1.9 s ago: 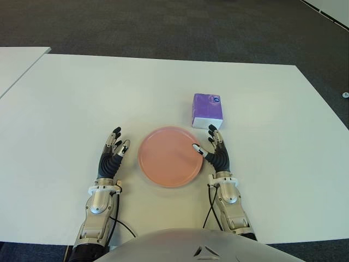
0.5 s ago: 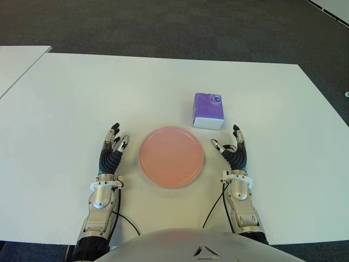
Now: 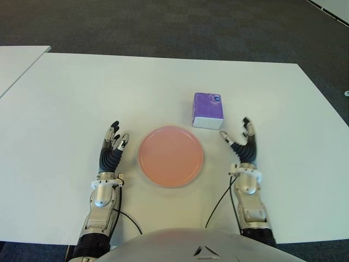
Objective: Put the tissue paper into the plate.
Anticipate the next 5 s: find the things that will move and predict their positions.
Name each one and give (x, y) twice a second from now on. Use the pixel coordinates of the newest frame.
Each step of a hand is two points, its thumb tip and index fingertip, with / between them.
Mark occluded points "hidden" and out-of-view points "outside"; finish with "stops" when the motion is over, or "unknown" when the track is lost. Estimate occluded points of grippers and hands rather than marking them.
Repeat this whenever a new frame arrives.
purple tissue pack: (208, 111) (208, 111) (208, 111) (208, 111) (208, 111) (208, 111) (210, 110) (213, 109) stops
right robot hand: (221, 132)/(245, 118) (239, 56)/(291, 12) (237, 59)/(288, 15) (234, 63)/(284, 17) (227, 70)/(270, 26) (200, 94)/(209, 58) (202, 114)/(197, 86) (206, 116)/(200, 91) (209, 117)/(202, 92) (214, 115)/(208, 90) (216, 110)/(212, 85)

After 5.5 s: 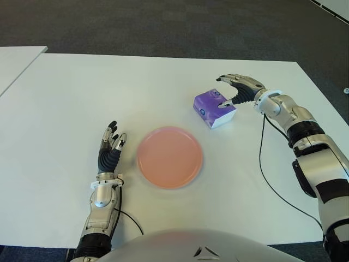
right robot hand: (219, 106)/(217, 80) (220, 109)/(220, 85) (221, 109)/(222, 85) (216, 113)/(217, 89) (210, 115)/(211, 89) (193, 107)/(197, 79) (191, 105)/(198, 79) (190, 103)/(198, 77) (192, 104)/(201, 78) (197, 107)/(207, 82) (199, 111)/(211, 87)

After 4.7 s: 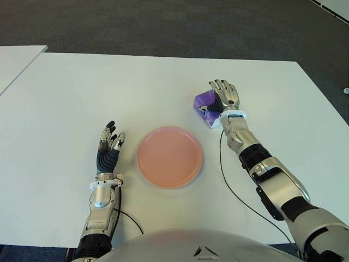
right robot hand: (198, 108)/(209, 83) (200, 113)/(212, 89) (199, 115)/(214, 92) (198, 115)/(214, 95) (198, 112)/(213, 93) (196, 110)/(212, 92) (196, 111)/(212, 93) (196, 114)/(210, 94) stops

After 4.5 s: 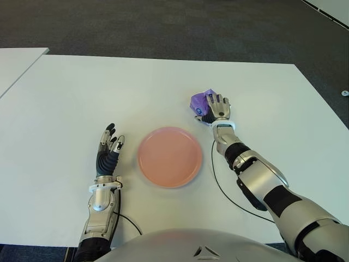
purple tissue pack: (209, 106) (209, 107) (209, 107) (209, 108) (208, 108) (208, 108) (207, 109) (206, 111) stops
right robot hand: (195, 117)/(207, 96) (195, 116)/(208, 95) (196, 114)/(209, 95) (196, 112)/(210, 95) (196, 112)/(210, 95) (195, 111)/(210, 96) (195, 111)/(210, 96) (194, 116)/(206, 98) (193, 121)/(203, 101) stops

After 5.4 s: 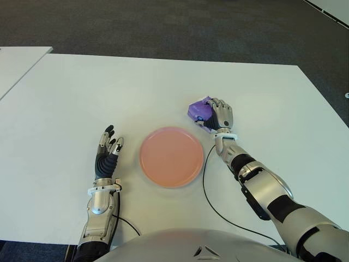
purple tissue pack: (207, 114) (217, 103) (208, 72) (204, 61) (187, 92) (179, 124) (175, 140) (174, 148) (172, 148) (170, 148) (169, 151)
right robot hand: (195, 122)/(206, 103) (205, 109)/(218, 91) (195, 83)/(213, 58) (192, 76)/(210, 43) (179, 110)/(186, 75) (175, 142)/(172, 106) (170, 156)/(165, 124) (169, 162)/(166, 132) (167, 161)/(165, 133) (166, 163)/(161, 132) (166, 167)/(157, 132)

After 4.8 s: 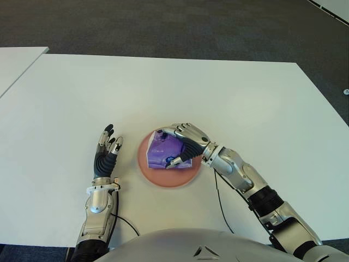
right robot hand: (166, 167)/(158, 132) (165, 167)/(156, 132) (166, 164)/(156, 129) (171, 151)/(163, 116) (180, 133)/(175, 96) (204, 107)/(203, 74) (227, 98)/(230, 74) (233, 106)/(238, 87) (233, 105)/(238, 85) (228, 108)/(233, 89) (208, 124)/(213, 110)

